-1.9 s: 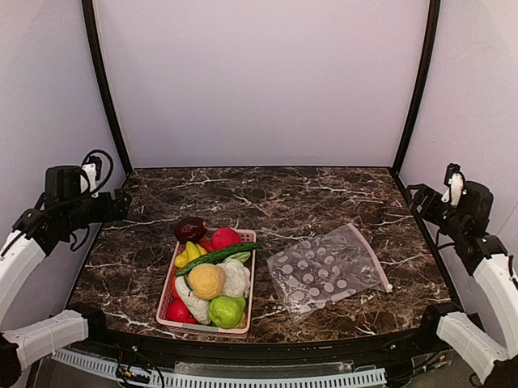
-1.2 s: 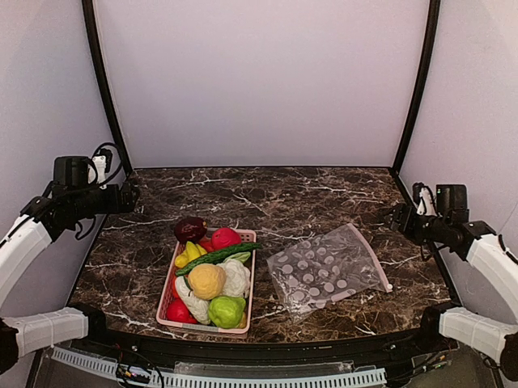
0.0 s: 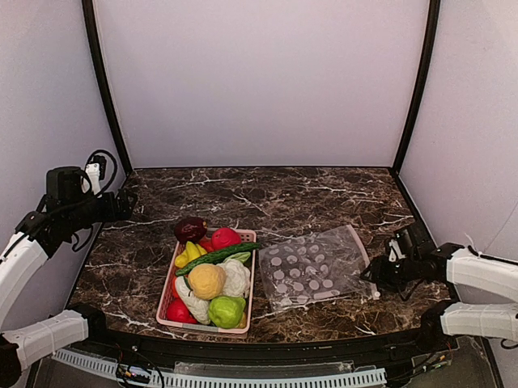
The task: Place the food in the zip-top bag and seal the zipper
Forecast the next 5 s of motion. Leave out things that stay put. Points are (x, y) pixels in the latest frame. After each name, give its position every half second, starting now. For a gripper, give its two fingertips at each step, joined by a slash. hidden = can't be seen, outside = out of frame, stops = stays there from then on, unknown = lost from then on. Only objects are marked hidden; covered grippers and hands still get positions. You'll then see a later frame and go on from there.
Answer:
clear zip-top bag with pink zipper: (315, 268) (311, 264) (310, 263) (310, 263) (309, 262) (308, 261) (315, 236) (364, 188) (337, 210) (309, 226) (289, 231)
left gripper: (137, 200)/(135, 196) (137, 200)/(136, 196) (139, 201)/(137, 196) (140, 201)/(138, 196) (140, 202)/(139, 197) (142, 202)/(140, 197) (155, 197)/(153, 193) (191, 186)/(188, 182) (219, 202)/(217, 197) (241, 208)/(239, 203) (252, 206)/(250, 202)
right gripper: (363, 280)/(360, 275) (354, 277)/(351, 273) (359, 279)/(357, 275) (361, 281)/(359, 277) (359, 281)/(358, 279) (359, 281)/(358, 278) (369, 243)/(368, 240) (382, 185)/(382, 182) (325, 217)/(325, 215) (283, 240)/(282, 238) (263, 248)/(262, 245)

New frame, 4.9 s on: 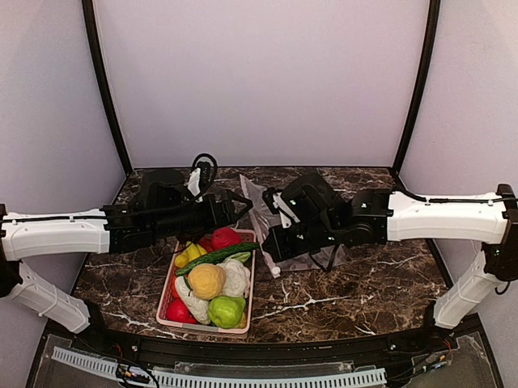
clear zip-top bag with pink zipper: (290, 231) (284, 232) (281, 232) (277, 231) (270, 227) (268, 225) (267, 223) (266, 223) (267, 224) (273, 222) (279, 219)
left gripper: (253, 206)/(250, 201) (249, 208)/(248, 204) (246, 209)/(245, 206) (243, 209)/(242, 207) (236, 206)/(236, 204) (234, 205)/(233, 203) (232, 204)/(231, 202) (229, 204)/(228, 202) (243, 210)/(240, 200) (259, 216)/(253, 194) (275, 222)/(266, 188)
right gripper: (263, 247)/(262, 245) (260, 251)/(259, 249) (258, 255)/(257, 252) (267, 259)/(265, 253) (280, 281)/(274, 272) (274, 293)/(269, 284) (269, 295)/(265, 285) (270, 292)/(265, 281) (278, 270)/(274, 263) (292, 256)/(290, 251) (307, 243)/(306, 239)

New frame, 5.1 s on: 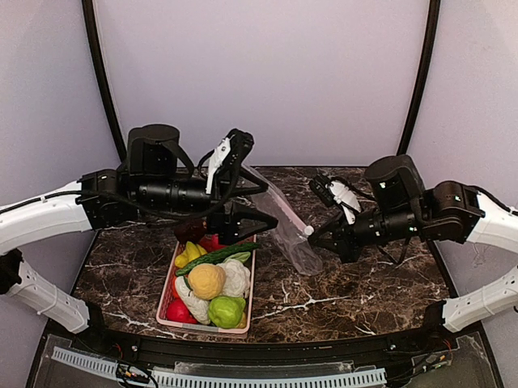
clear zip-top bag with pink zipper: (280, 219) (286, 233) (286, 240) (287, 243) (287, 244) (287, 244) (287, 243) (286, 240) (286, 237) (285, 234) (284, 232)
left gripper: (278, 223)/(268, 187) (305, 234)/(298, 198) (312, 237)/(307, 208) (313, 236)/(310, 217) (313, 236)/(311, 223) (313, 236)/(312, 229) (313, 235)/(312, 231) (312, 231)/(311, 227) (312, 226)/(311, 222) (310, 223)/(309, 220) (308, 223)/(307, 219)
right gripper: (309, 241)/(308, 238) (309, 242)/(308, 239) (310, 244)/(309, 241) (310, 245)/(309, 242) (311, 244)/(310, 241) (312, 243)/(311, 240) (312, 242)/(311, 239) (311, 236)/(310, 233) (310, 232)/(310, 228) (309, 230)/(308, 226) (307, 228)/(306, 225)

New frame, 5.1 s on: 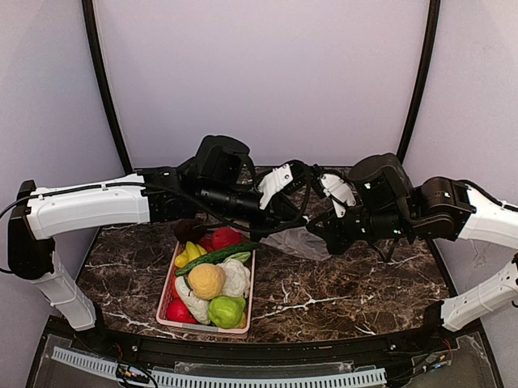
clear zip-top bag with pink zipper: (283, 231) (281, 234) (279, 238) (277, 239) (274, 239) (271, 240) (269, 241) (269, 244) stops
left gripper: (308, 222)/(307, 219) (302, 226)/(301, 222) (295, 230)/(295, 227) (293, 227)/(292, 224) (294, 221)/(293, 218) (291, 220)/(290, 216) (286, 219)/(285, 216) (285, 222)/(284, 219) stops
right gripper: (307, 228)/(306, 225) (312, 233)/(317, 224) (319, 240)/(331, 222) (310, 240)/(320, 225) (292, 236)/(295, 231) (293, 234)/(296, 228) (298, 233)/(304, 222) (293, 233)/(298, 223) (290, 231)/(293, 223) (288, 229)/(289, 225) (286, 229)/(287, 226)

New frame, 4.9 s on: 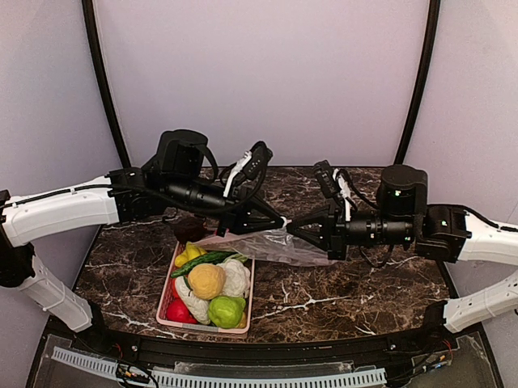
clear zip-top bag with pink zipper: (270, 245) (275, 247) (280, 247) (283, 247) (281, 245) (279, 242) (275, 239) (269, 234) (263, 229) (265, 227) (269, 227)
left gripper: (284, 224)/(283, 220) (285, 226)/(283, 214) (287, 227)/(284, 215) (287, 226)/(286, 218) (286, 222)/(285, 218) (285, 221)/(284, 218) (283, 221)/(282, 219) (279, 222)/(278, 219) (271, 223)/(271, 221) (267, 226)/(266, 223) (262, 228)/(261, 226)
right gripper: (287, 229)/(287, 226) (286, 229)/(286, 226) (285, 230)/(285, 227) (284, 231)/(285, 227) (285, 229)/(286, 226) (289, 227)/(290, 224) (294, 224)/(294, 222) (298, 221)/(298, 218) (305, 215)/(305, 213) (312, 211)/(312, 209) (317, 210)/(317, 208)

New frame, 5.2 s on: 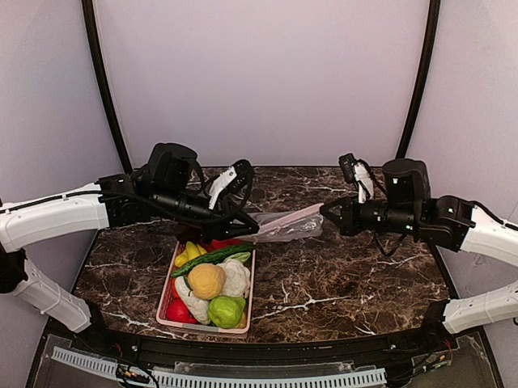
clear zip-top bag with pink zipper: (272, 227) (278, 227) (283, 227) (288, 227) (292, 227) (292, 227) (294, 228) (293, 236) (292, 245) (289, 248) (289, 248)
left gripper: (259, 230)/(258, 227) (257, 228)/(256, 225) (255, 226)/(254, 224) (250, 226)/(249, 224) (243, 227)/(242, 225) (238, 229)/(237, 227) (235, 236)/(234, 232) (245, 238)/(245, 232) (258, 238)/(258, 232) (266, 246)/(267, 241) (267, 246)/(268, 241)
right gripper: (320, 210)/(320, 208) (326, 208)/(326, 206) (332, 206)/(332, 204) (337, 205)/(337, 203) (341, 205)/(341, 203) (341, 205)/(341, 203) (341, 206)/(341, 204) (337, 221)/(337, 218) (332, 238)/(332, 235) (330, 244)/(330, 242) (329, 246)/(329, 243)

